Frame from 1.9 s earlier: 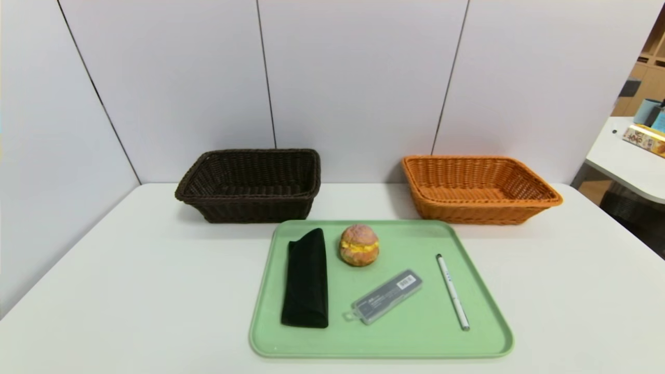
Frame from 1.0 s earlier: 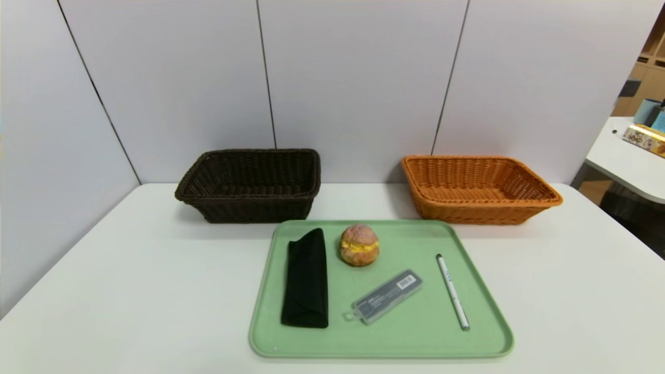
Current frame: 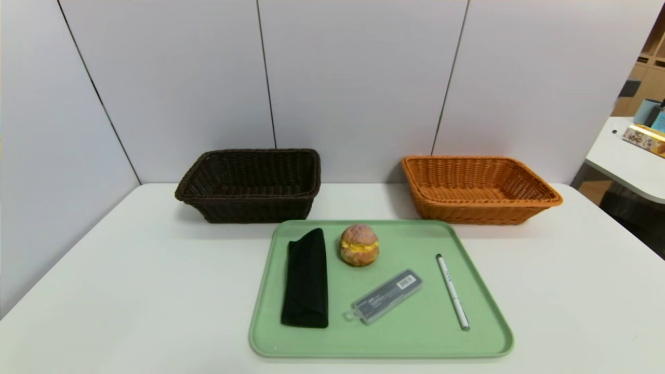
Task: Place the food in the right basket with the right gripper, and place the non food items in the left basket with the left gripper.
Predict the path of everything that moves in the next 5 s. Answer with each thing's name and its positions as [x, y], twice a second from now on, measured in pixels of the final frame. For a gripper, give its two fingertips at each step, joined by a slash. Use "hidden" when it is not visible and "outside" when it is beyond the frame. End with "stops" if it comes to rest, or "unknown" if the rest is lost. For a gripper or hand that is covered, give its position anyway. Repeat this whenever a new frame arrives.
robot's left gripper: outside outside/[75, 329] [72, 236]/[136, 238] [206, 223]/[260, 238] [259, 220]/[318, 223] [275, 240]/[333, 241] [279, 253]/[334, 256] [282, 264]/[335, 267] [281, 273]/[333, 275] stops
robot's right gripper: outside outside [605, 263]/outside [509, 253]/[551, 228] [482, 240]/[526, 221] stops

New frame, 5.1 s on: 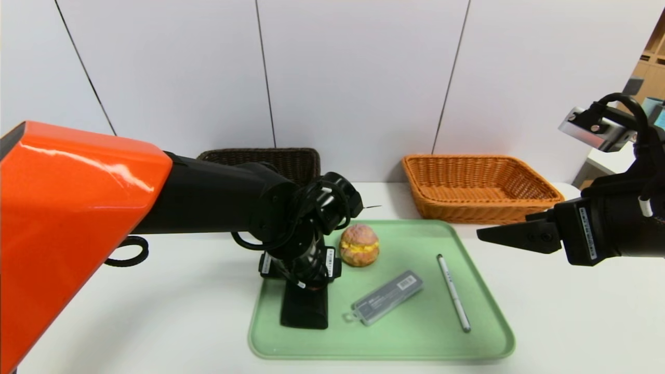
black glasses case: [306, 279] [306, 279] [305, 280] [294, 250] [279, 208] [241, 148] [238, 147] [245, 158] [247, 169] [249, 178] [251, 188]
robot's left gripper: [279, 272]/[330, 275] [282, 275]/[334, 277] [293, 275]/[322, 277] [298, 267]/[313, 268] [271, 211]/[287, 213] [229, 145]/[241, 149] [231, 140]/[240, 146] [241, 152]/[246, 160] [244, 160]/[250, 168] [239, 150]/[256, 171] [254, 134]/[284, 152]

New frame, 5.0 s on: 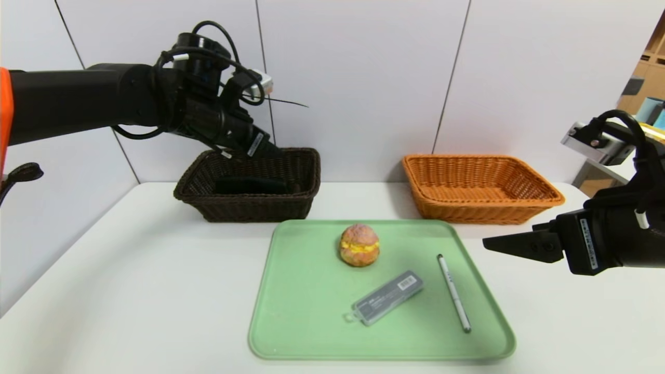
cream puff: [359, 245] [359, 245] [359, 245] [359, 245] [359, 245] [359, 245] [359, 245] [359, 245] [359, 243] [368, 220] [407, 173]
robot's left gripper: [254, 134]/[284, 152] [300, 159]/[348, 165] [311, 178]/[365, 180] [312, 184]/[369, 190] [287, 196]/[352, 211] [242, 218]/[306, 252] [221, 228]/[285, 266] stops
robot's right gripper: [489, 245]/[535, 230] [499, 241]/[545, 228] [504, 240]/[551, 228] [501, 242]/[548, 229] [463, 224]/[508, 214] [403, 227]/[446, 212] [354, 233]/[397, 216] [344, 254]/[384, 236] [349, 258]/[375, 245] [357, 238]/[376, 231] [410, 172]/[431, 170]

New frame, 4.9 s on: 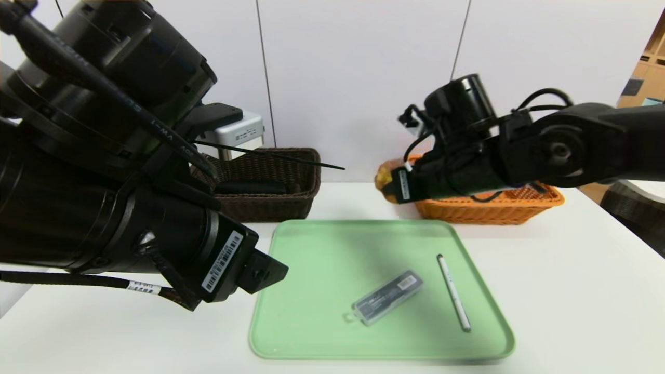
cream puff: [393, 179] [447, 158] [483, 152] [488, 165] [481, 176] [479, 185] [486, 190] stops
robot's left gripper: [219, 228]/[283, 267] [224, 223]/[288, 262] [225, 223]/[288, 264] [225, 227]/[288, 267] [232, 227]/[294, 266] [230, 226]/[293, 266] [241, 219]/[304, 255] [289, 209]/[350, 241] [332, 221]/[393, 262] [375, 237]/[430, 288] [375, 253]/[419, 303]
robot's right gripper: [390, 191]/[411, 187] [463, 149]/[485, 149] [479, 164]/[499, 166] [481, 174]/[500, 174] [473, 178]/[506, 178] [471, 177]/[510, 178] [483, 155]/[528, 161] [510, 159]/[564, 163] [540, 198]/[592, 198] [556, 207]/[607, 206] [559, 218]/[610, 217]

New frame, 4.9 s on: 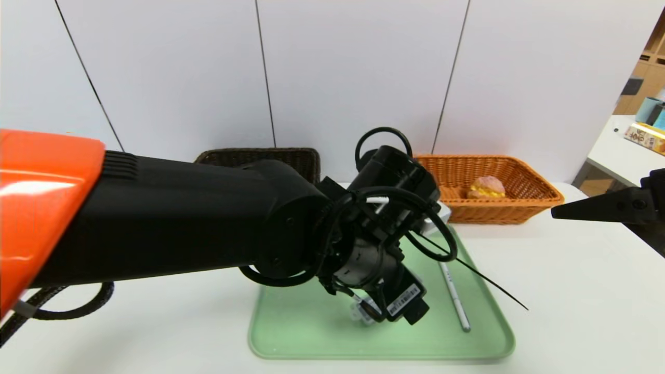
gray plastic box: [386, 297] [386, 297] [386, 297] [386, 297] [386, 297] [386, 297] [385, 282] [371, 222] [299, 164] [248, 146] [250, 161]
robot's left gripper: [377, 252]/[422, 304] [371, 261]/[415, 306] [370, 270]/[414, 312] [369, 272]/[414, 313] [368, 275]/[414, 315] [378, 284]/[402, 306] [383, 286]/[397, 298] [366, 221]/[381, 230] [297, 157]/[311, 165] [242, 141]/[249, 152] [248, 154]/[252, 166]

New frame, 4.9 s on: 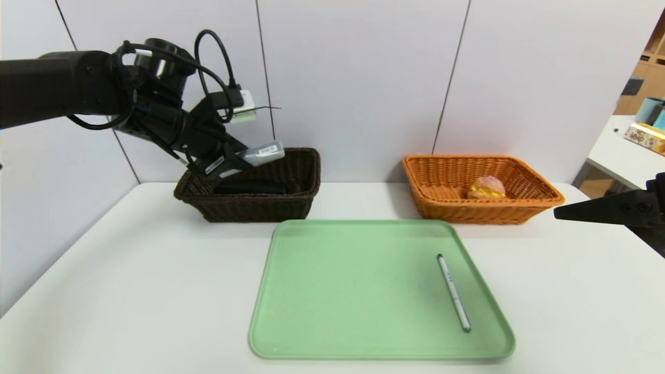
robot's left gripper: [247, 153]/[251, 165] [248, 161]/[253, 172] [246, 157]/[256, 177] [255, 135]/[276, 159] [290, 158]/[334, 176] [308, 201]/[360, 223] [348, 230]/[406, 256] [366, 250]/[424, 269] [371, 258]/[428, 274] [387, 256]/[445, 274] [402, 256]/[459, 275]
robot's right gripper: [561, 216]/[612, 215] [561, 219]/[612, 217] [560, 222]/[611, 220] [560, 222]/[611, 221] [553, 232]/[604, 230] [537, 235]/[588, 233] [537, 234]/[589, 233] [549, 235]/[602, 236] [567, 239]/[619, 240] [594, 242]/[649, 244] [612, 248]/outside

